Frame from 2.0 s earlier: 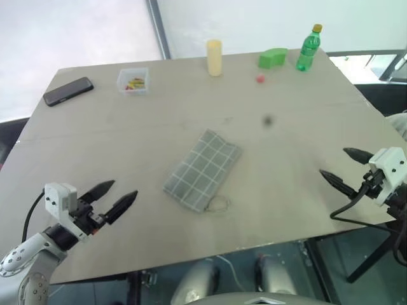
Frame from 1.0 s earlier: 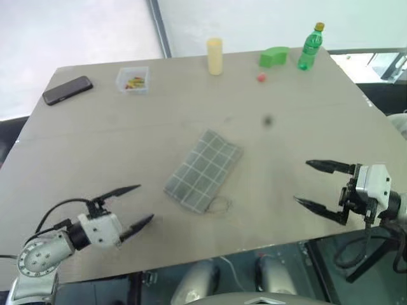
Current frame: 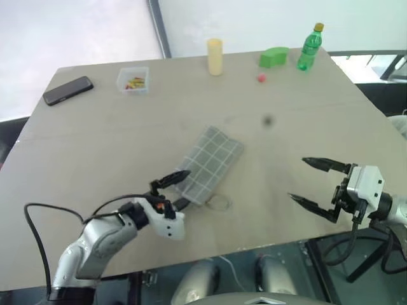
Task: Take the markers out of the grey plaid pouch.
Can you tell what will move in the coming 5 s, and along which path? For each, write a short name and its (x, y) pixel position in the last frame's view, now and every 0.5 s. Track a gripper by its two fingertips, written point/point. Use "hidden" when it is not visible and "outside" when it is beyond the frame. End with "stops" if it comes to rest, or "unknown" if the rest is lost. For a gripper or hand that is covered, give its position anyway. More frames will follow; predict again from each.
grey plaid pouch: (208, 165) (207, 158) (211, 158) (214, 159) (214, 154) (220, 149) (229, 147) (238, 144) (235, 146) (232, 144) (231, 144)
left gripper: (191, 172)/(194, 198) (175, 168)/(176, 177) (176, 169)/(176, 172) (189, 163)/(191, 180) (193, 165)/(192, 167) (198, 159)/(198, 162) (206, 157)/(207, 160) (213, 154)/(216, 157) (208, 156)/(211, 159) (205, 154)/(208, 156) (205, 153)/(209, 156)
right gripper: (302, 159)/(288, 194) (300, 156)/(285, 191) (300, 156)/(284, 189) (300, 156)/(284, 190) (301, 155)/(284, 188) (280, 150)/(268, 174) (254, 148)/(247, 162) (227, 147)/(226, 150) (283, 116)/(281, 119) (294, 117)/(283, 128) (267, 116)/(265, 121)

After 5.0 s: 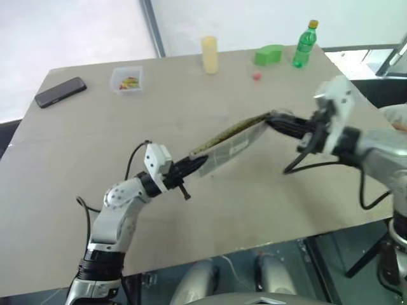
grey plaid pouch: (231, 144) (238, 146) (240, 152) (239, 160) (240, 174) (244, 188) (245, 188) (245, 188) (244, 180) (243, 173) (242, 169)
left gripper: (205, 153)/(209, 156) (211, 156)/(214, 158) (214, 162)/(217, 165) (214, 165)/(217, 167) (219, 187)/(222, 189) (222, 190)/(225, 193) (220, 190)/(224, 193) (219, 189)/(222, 192) (217, 181)/(221, 184) (215, 178)/(218, 180) (212, 176)/(216, 179)
right gripper: (267, 116)/(265, 121) (246, 151)/(245, 154) (243, 125)/(242, 128) (230, 161)/(229, 165) (231, 179)/(231, 182) (233, 186)/(233, 191) (231, 190)/(232, 196) (230, 186)/(231, 194) (240, 171)/(234, 182) (254, 160)/(238, 176) (265, 163)/(249, 176)

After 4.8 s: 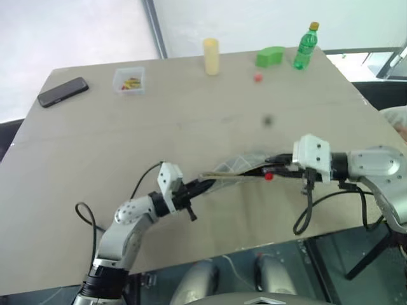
grey plaid pouch: (242, 170) (241, 167) (240, 166) (239, 165) (239, 165) (239, 165) (239, 165) (237, 165) (233, 163) (229, 162) (234, 159)
black marker with red cap: (255, 172) (250, 169) (249, 171) (247, 171) (245, 169) hidden hidden hidden hidden hidden hidden
left gripper: (214, 177)/(217, 179) (210, 176)/(214, 179) (209, 178)/(213, 180) (209, 179)/(212, 182) (210, 179)/(213, 182) (212, 181)/(216, 183) (215, 182)/(218, 184) (217, 183)/(220, 185) (218, 184)/(221, 187) (219, 185)/(222, 188) (215, 175)/(218, 177)
right gripper: (265, 160)/(239, 175) (267, 166)/(263, 177) (262, 167)/(265, 176) (261, 167)/(264, 175) (261, 165)/(263, 174) (248, 168)/(250, 176) (235, 170)/(238, 178) (225, 171)/(228, 178) (220, 170)/(223, 178) (215, 169)/(218, 177) (223, 162)/(223, 169)

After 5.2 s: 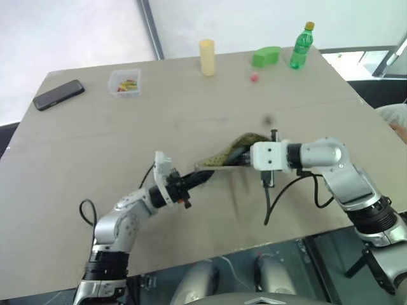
grey plaid pouch: (235, 156) (230, 160) (233, 168) (230, 171) (226, 171) (226, 170) (228, 168) (228, 165) (228, 157) (220, 152) (226, 155)
black marker with red cap: hidden hidden hidden hidden hidden hidden hidden (226, 166) (273, 103) (299, 137) (304, 149)
left gripper: (212, 168)/(215, 171) (211, 171)/(213, 173) (211, 173)/(213, 176) (207, 177)/(210, 179) (205, 178)/(209, 181) (205, 180)/(208, 182) (206, 178)/(209, 181) (205, 174)/(208, 176) (200, 166)/(203, 169) (190, 167)/(193, 170) (197, 169)/(201, 172)
right gripper: (225, 159)/(224, 165) (223, 163)/(223, 168) (232, 171)/(233, 177) (223, 174)/(224, 180) (214, 175)/(216, 181) (212, 174)/(214, 180) (218, 170)/(219, 175) (221, 164)/(221, 170) (271, 106)/(268, 114) (297, 135)/(294, 140) (308, 128)/(296, 144)

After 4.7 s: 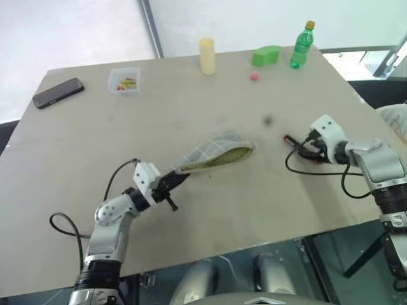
grey plaid pouch: (215, 153) (234, 155) (242, 166) (241, 179) (239, 176) (237, 174) (234, 169) (234, 179) (229, 184) (222, 183) (221, 182)
left gripper: (188, 170)/(191, 173) (204, 169)/(207, 171) (212, 176)/(215, 178) (214, 185)/(217, 187) (214, 182)/(217, 185) (215, 182)/(218, 185) (214, 183)/(217, 185) (213, 185)/(216, 188) (207, 186)/(210, 189) (201, 186)/(204, 189) (201, 186)/(204, 188)
right gripper: (304, 145)/(297, 153) (310, 116)/(296, 137) (290, 126)/(278, 145) (259, 154)/(256, 162) (251, 159)/(250, 163) (230, 173)/(230, 179) (222, 172)/(223, 179) (228, 176)/(229, 183) (227, 180)/(229, 189) (216, 184)/(218, 193) (211, 183)/(214, 190)

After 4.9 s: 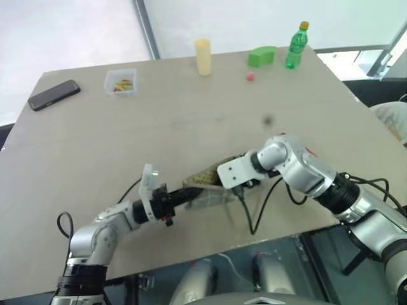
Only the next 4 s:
grey plaid pouch: (221, 182) (222, 179) (222, 175) (223, 172) (208, 153) (187, 136) (166, 141) (117, 150) (112, 156)
green highlighter: hidden hidden (232, 173) (229, 143) (255, 120) (283, 152) (278, 159) stops
left gripper: (201, 187)/(204, 189) (200, 181)/(204, 183) (200, 175)/(203, 177) (200, 172)/(203, 175) (184, 158)/(188, 160) (164, 146)/(169, 148) (139, 152)/(144, 155) (91, 164)/(97, 170) (109, 181)/(123, 194)
right gripper: (209, 184)/(211, 191) (222, 178)/(223, 184) (235, 171)/(235, 177) (235, 143)/(233, 151) (261, 121)/(256, 129) (288, 146)/(281, 154) (290, 129)/(274, 151) (284, 136)/(269, 166) (282, 136)/(267, 168)

